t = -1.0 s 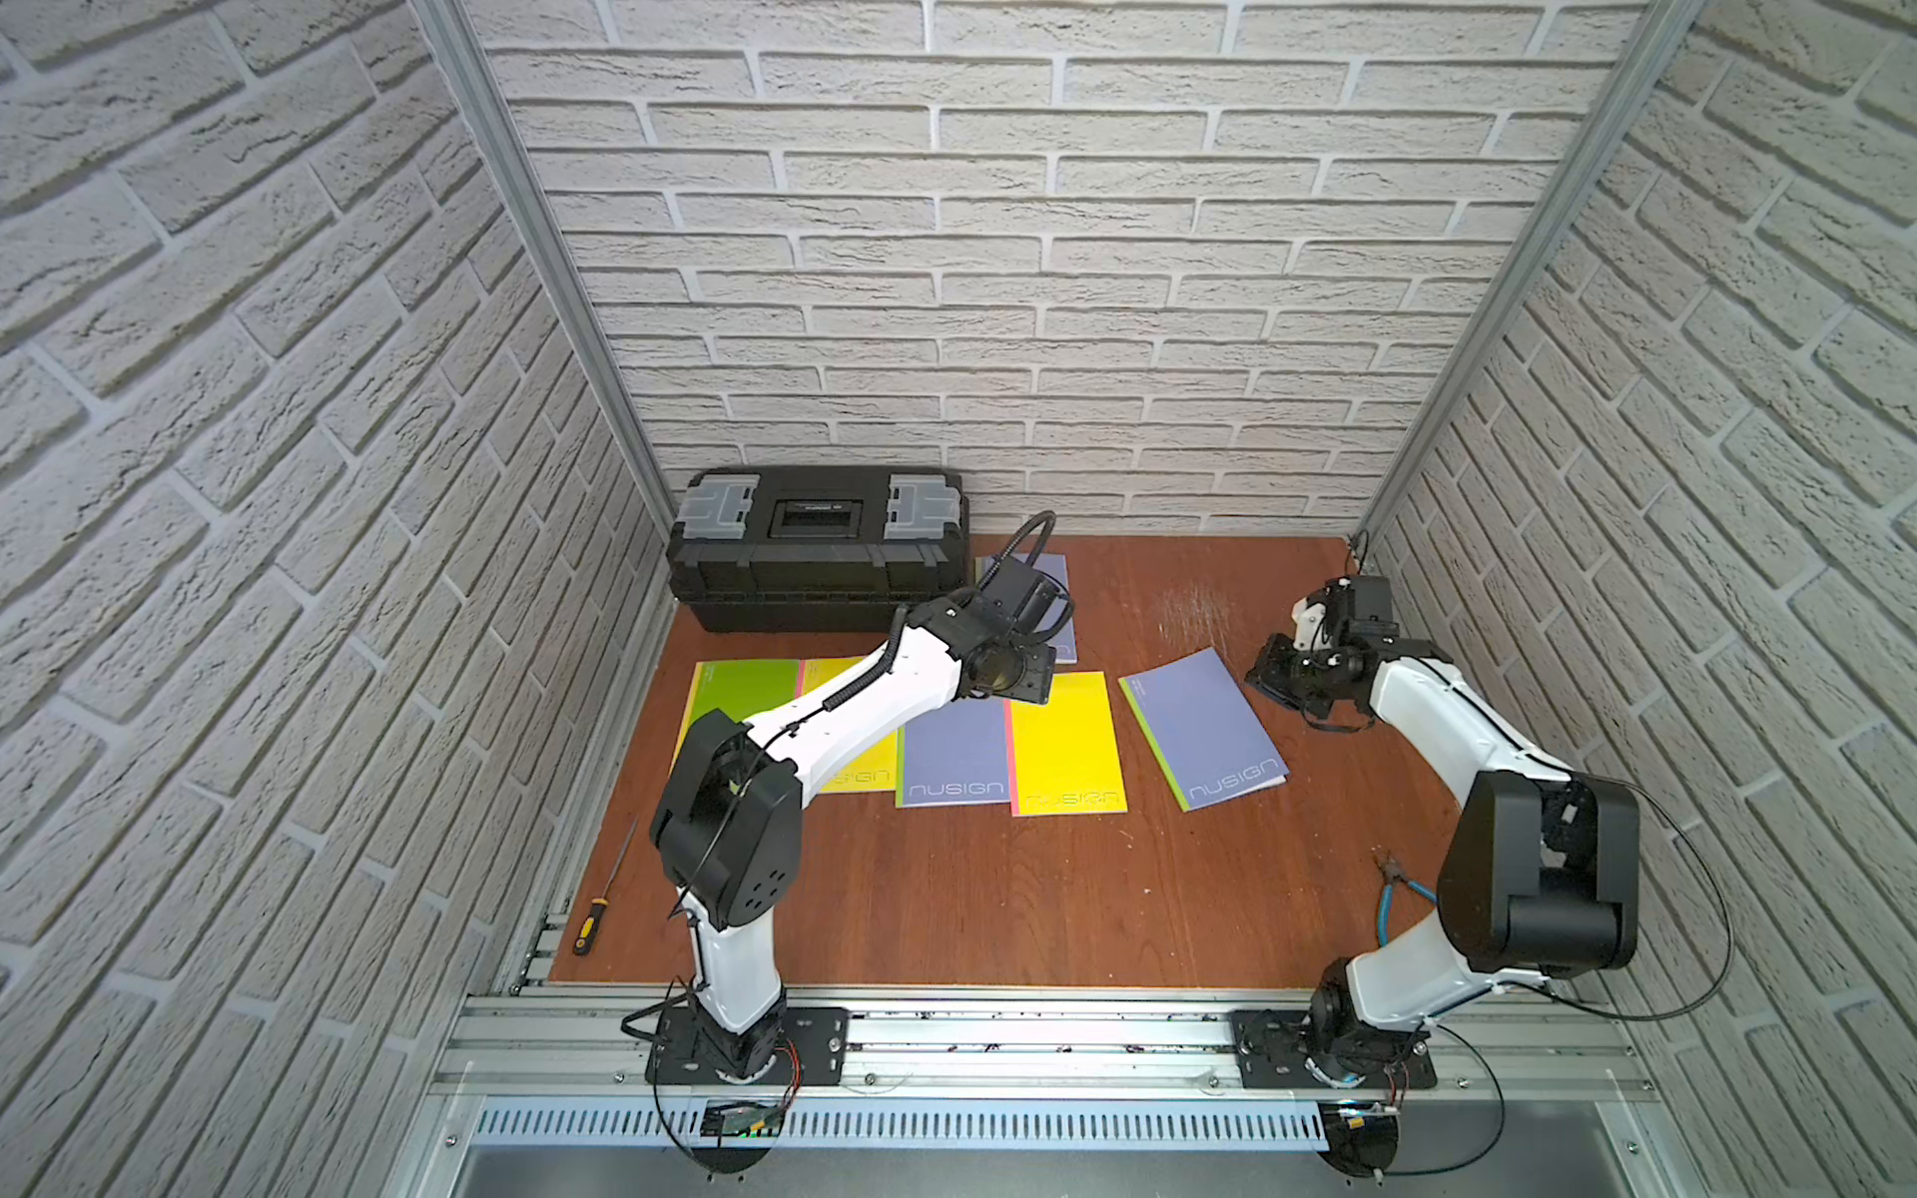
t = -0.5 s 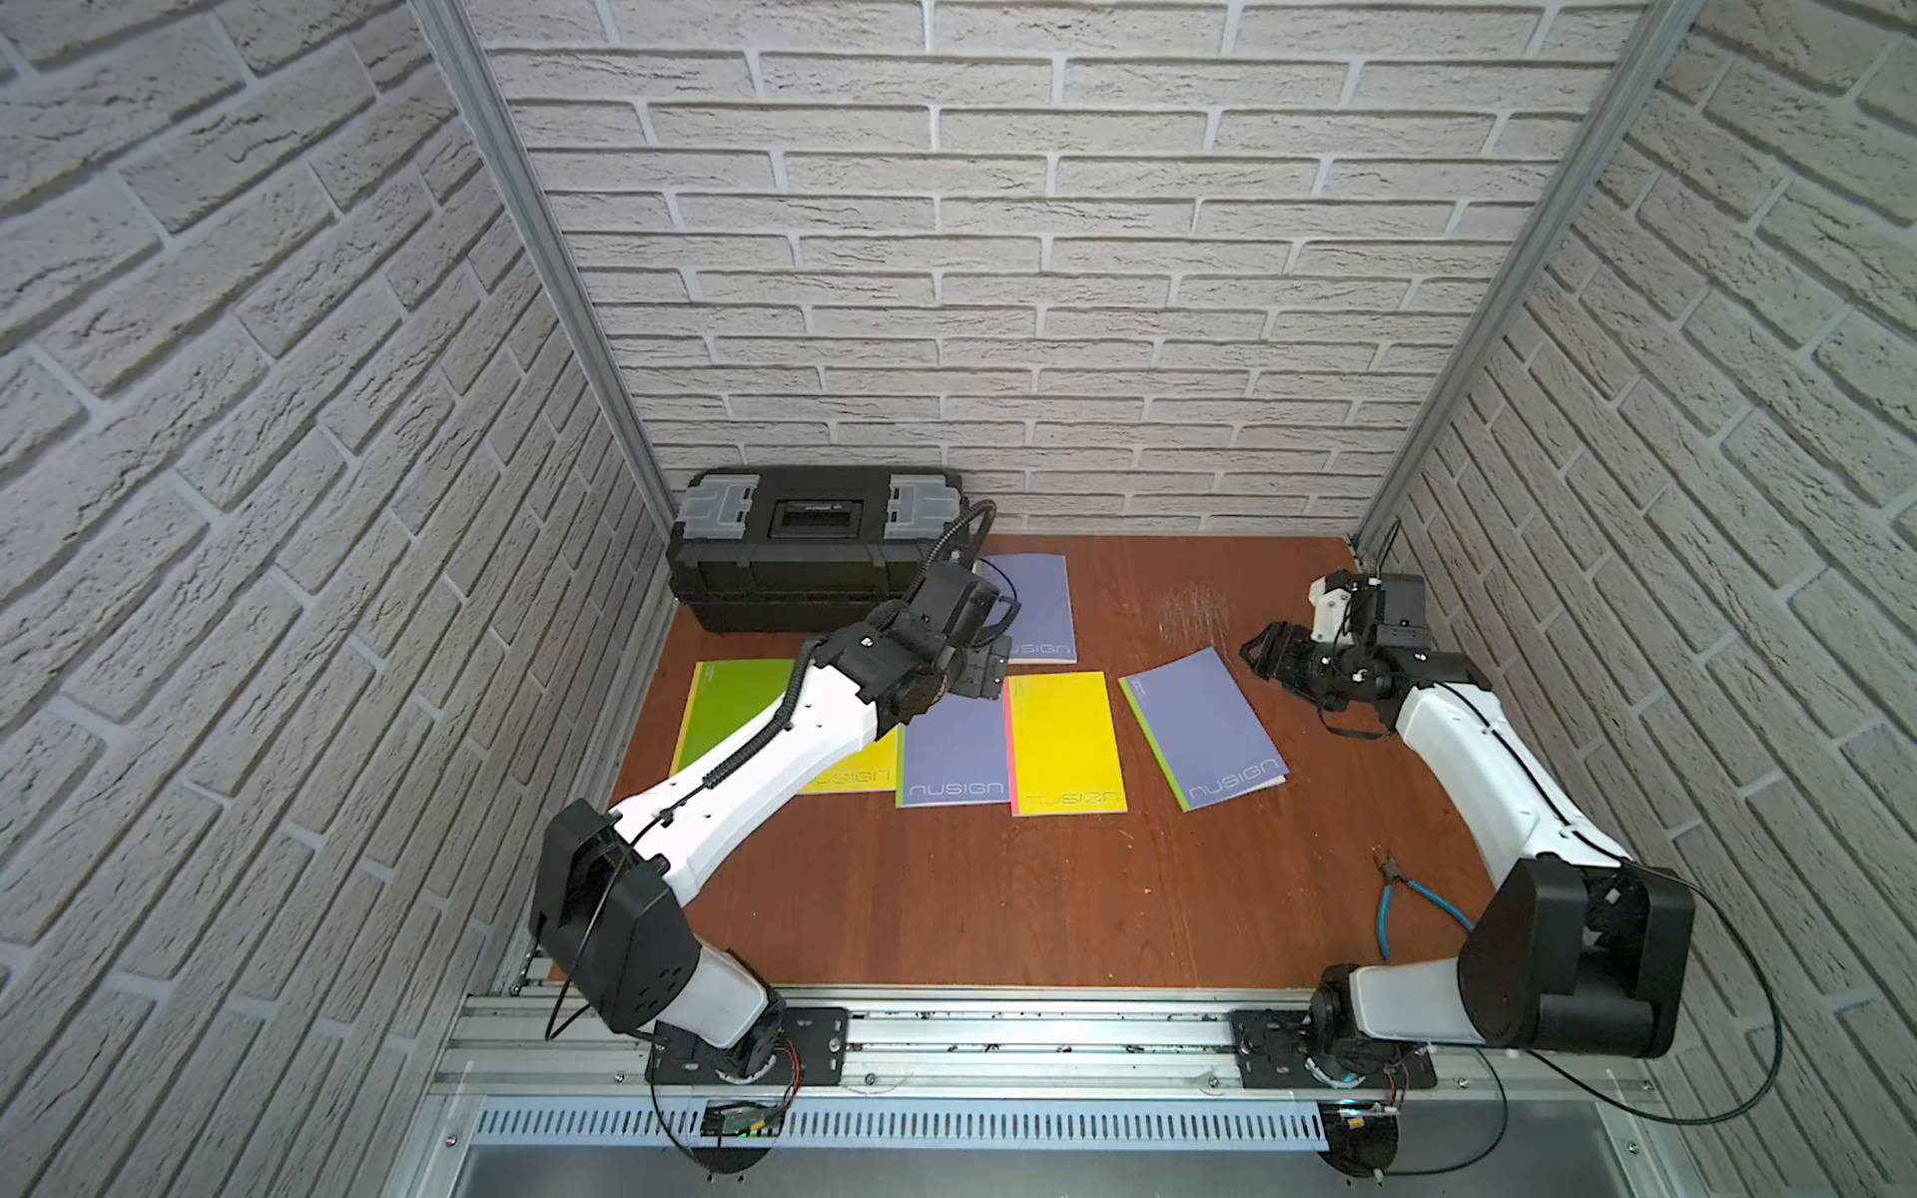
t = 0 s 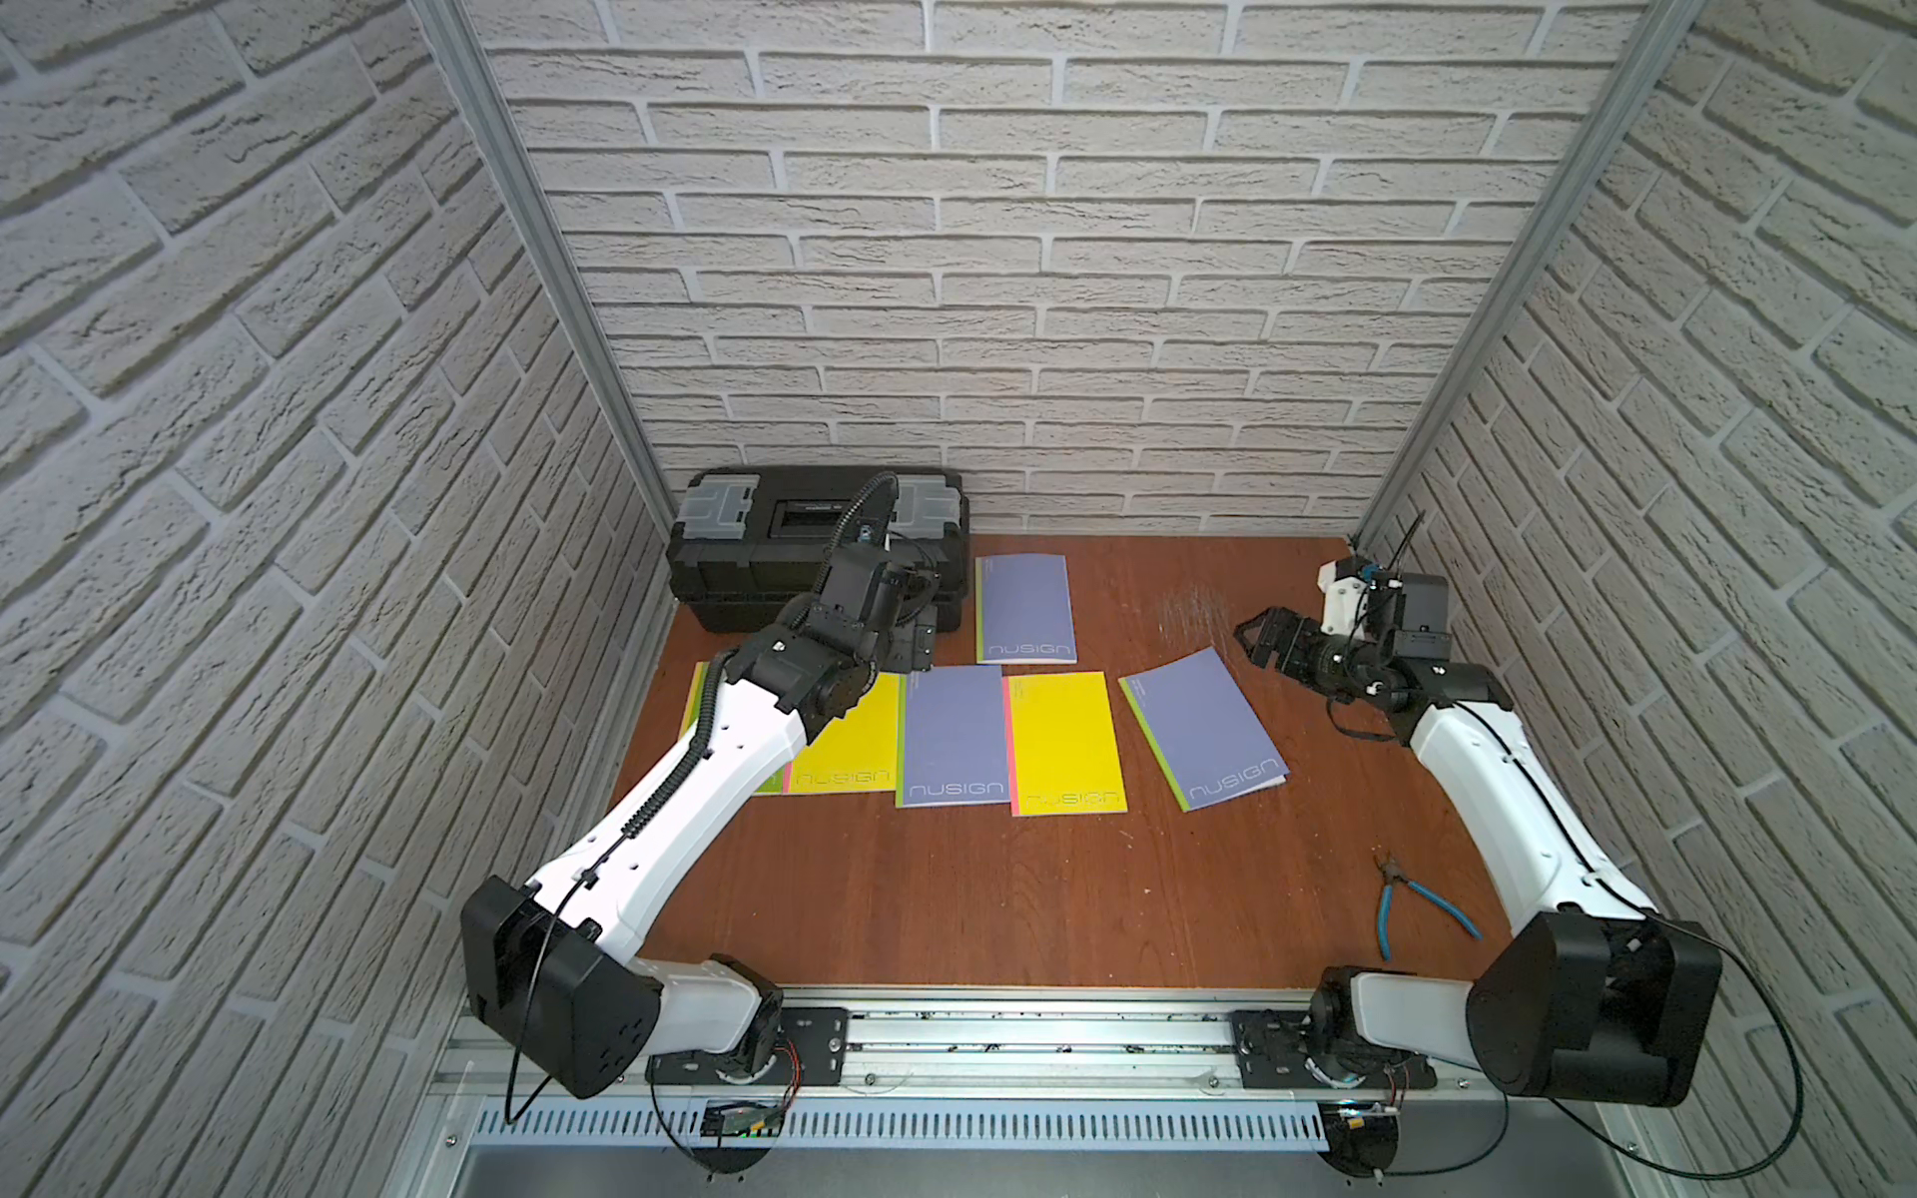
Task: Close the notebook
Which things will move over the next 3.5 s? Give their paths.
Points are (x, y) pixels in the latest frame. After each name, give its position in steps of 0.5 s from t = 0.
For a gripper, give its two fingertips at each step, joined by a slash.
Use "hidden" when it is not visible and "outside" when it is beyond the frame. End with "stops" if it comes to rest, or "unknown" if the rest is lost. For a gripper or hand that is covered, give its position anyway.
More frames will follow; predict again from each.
robot's left gripper: (832, 613)/(913, 620) (770, 608)/(854, 606) (700, 656)/(779, 646) (703, 710)/(776, 699) (733, 715)/(804, 712) stops
robot's right gripper: (1238, 631)/(1292, 656) (1250, 627)/(1313, 654) (1255, 645)/(1321, 670) (1230, 679)/(1295, 691) (1225, 666)/(1293, 668) (1206, 716)/(1269, 709) (1209, 693)/(1272, 686) (1209, 693)/(1272, 686)

